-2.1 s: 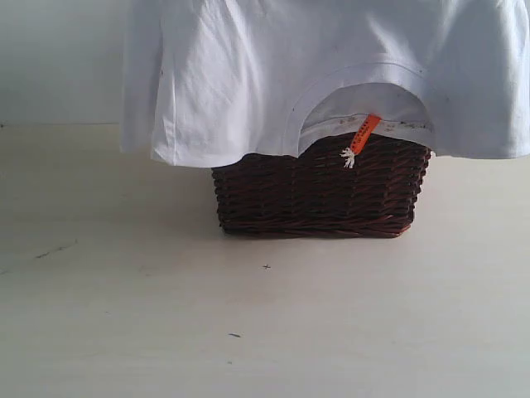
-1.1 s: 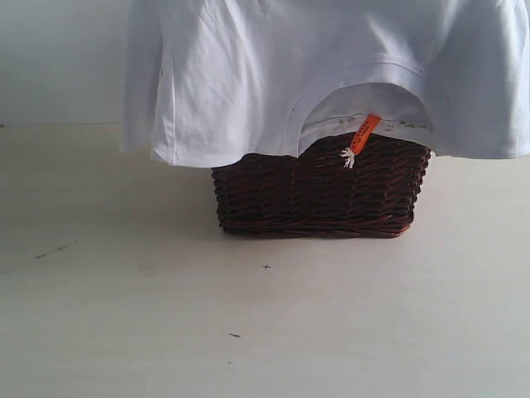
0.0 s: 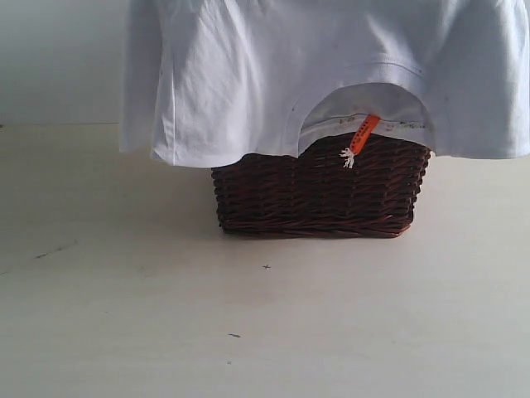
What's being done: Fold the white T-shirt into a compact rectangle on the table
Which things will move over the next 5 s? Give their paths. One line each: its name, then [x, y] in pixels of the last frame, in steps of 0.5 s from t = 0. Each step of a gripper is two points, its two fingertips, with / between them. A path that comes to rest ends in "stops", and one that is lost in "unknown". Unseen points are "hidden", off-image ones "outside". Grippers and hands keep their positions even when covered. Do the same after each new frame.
robot's left gripper: outside outside [89, 185]/[90, 186] [152, 159]/[164, 234] [207, 109]/[214, 196] [259, 160]/[234, 236] [235, 106]/[221, 178] [219, 107]/[219, 123] [234, 127]/[232, 186] [177, 70]/[185, 122] [192, 55]/[204, 103]

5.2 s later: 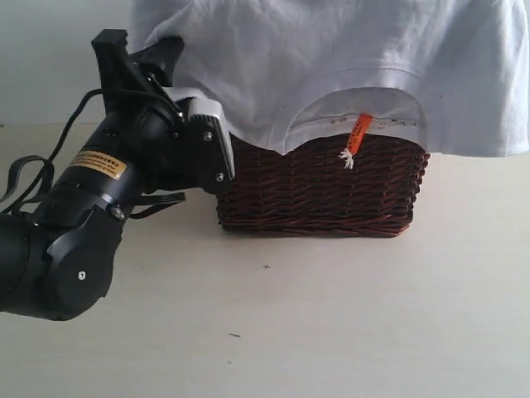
white T-shirt: [333, 66] [335, 63] [311, 46] [310, 45] [308, 44] [309, 44] [310, 44] [310, 44] [313, 45] [304, 32] [362, 39]
robot's left gripper: [180, 42]/[198, 93] [173, 30]/[176, 34] outside outside outside outside outside outside outside outside outside
robot's right gripper: outside outside outside [492, 178]/outside [503, 156]/outside [485, 149]/[527, 93] [473, 148]/[517, 94] [469, 130]/[502, 98] [519, 74]/[520, 74] outside [478, 24]/[479, 23]

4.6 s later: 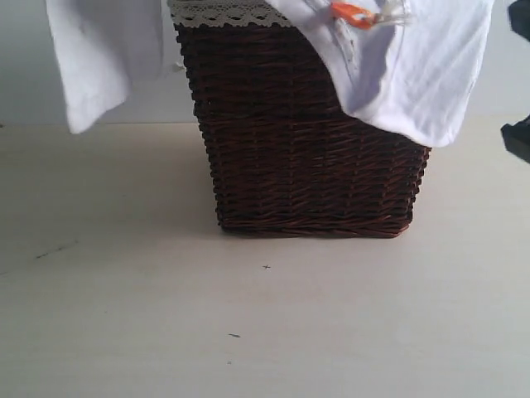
white T-shirt: [302, 29] [377, 41] [351, 60] [323, 80] [282, 104] [240, 129] [62, 156] [124, 70] [86, 181] [265, 170] [211, 204]
dark wicker basket: [316, 116] [312, 119] [291, 135] [277, 146] [296, 140] [315, 134] [319, 124] [320, 122] [320, 118] stops
robot's right gripper: outside [476, 25]/[476, 24] [403, 87]/[403, 87] [342, 156]/[342, 155] [370, 161]/[371, 161] [400, 106]/[401, 106] [393, 99]/[394, 98] [399, 89]/[400, 89] [408, 83]/[408, 83] outside outside

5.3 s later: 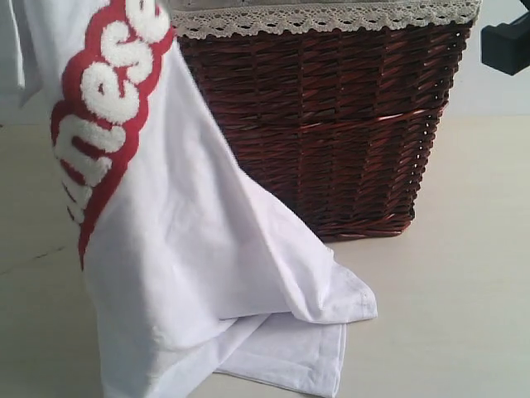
white T-shirt: [178, 224] [169, 267] [182, 290] [181, 290] [190, 290] [189, 292] [178, 294] [178, 294] [178, 294] [182, 293] [190, 290]
robot's left gripper: outside outside [68, 242]/[88, 283] [134, 313]/[119, 381] [148, 230]/[148, 233] [149, 205]/[155, 269] [105, 111]/[134, 191] [83, 177]/[104, 251] [102, 202]/[119, 251] [105, 196]/[123, 245] [105, 197]/[123, 247]
robot's right gripper: outside outside outside outside outside outside [306, 124]/[337, 70] [212, 317]/[232, 272] [268, 331]/[284, 287] [355, 259]/[356, 257] [385, 198]/[386, 196]

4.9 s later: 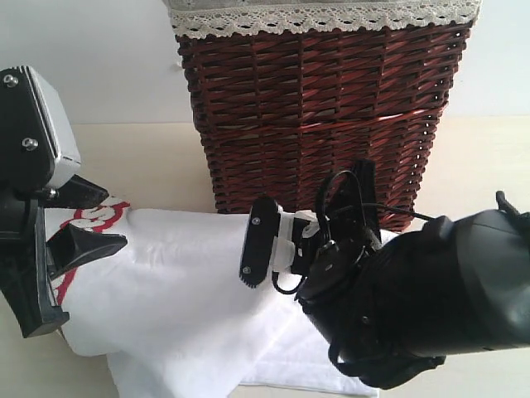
white T-shirt: [190, 290] [189, 289] [187, 289] [187, 289] [185, 285] [211, 261] [224, 253] [224, 253] [221, 256] [208, 266] [161, 296]
robot's left gripper: [105, 196]/[123, 246] [100, 207]/[115, 258] [101, 211]/[116, 261] [46, 151]/[78, 186] outside/[34, 153] [23, 172]/[58, 200] [106, 260]/[132, 296] [161, 277]/[191, 306] [207, 293]/[224, 308] [147, 343]/[148, 344] outside
robot's right gripper: [378, 210]/[378, 208] [379, 175]/[402, 137] [250, 309]/[264, 260] [201, 330]/[221, 282] [229, 295]/[229, 294] [261, 144]/[262, 143] [274, 128]/[275, 126] [275, 129]/[276, 127] [276, 131]/[277, 129] [274, 146]/[288, 128] [261, 169]/[291, 131]

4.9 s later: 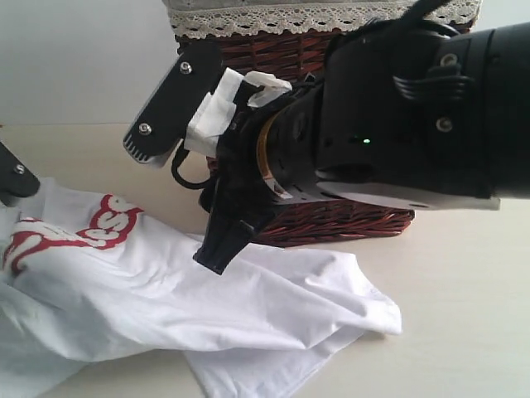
white T-shirt: [161, 294] [161, 303] [161, 303] [153, 304] [120, 311] [115, 306] [91, 279] [66, 253] [35, 214] [48, 168] [66, 278]
robot's left gripper: outside outside outside/[24, 244] [60, 284]/[61, 284] outside/[13, 252] outside/[1, 237] [9, 253]/[13, 253] outside outside outside outside
robot's right gripper: [261, 168]/[292, 130] [260, 176]/[291, 140] [266, 179]/[295, 143] [298, 152]/[321, 126] [309, 149]/[333, 123] [309, 150]/[333, 124] [309, 150]/[333, 124] [309, 150]/[332, 124] [295, 149]/[319, 123] [275, 154]/[316, 114] [289, 113]/[336, 70]

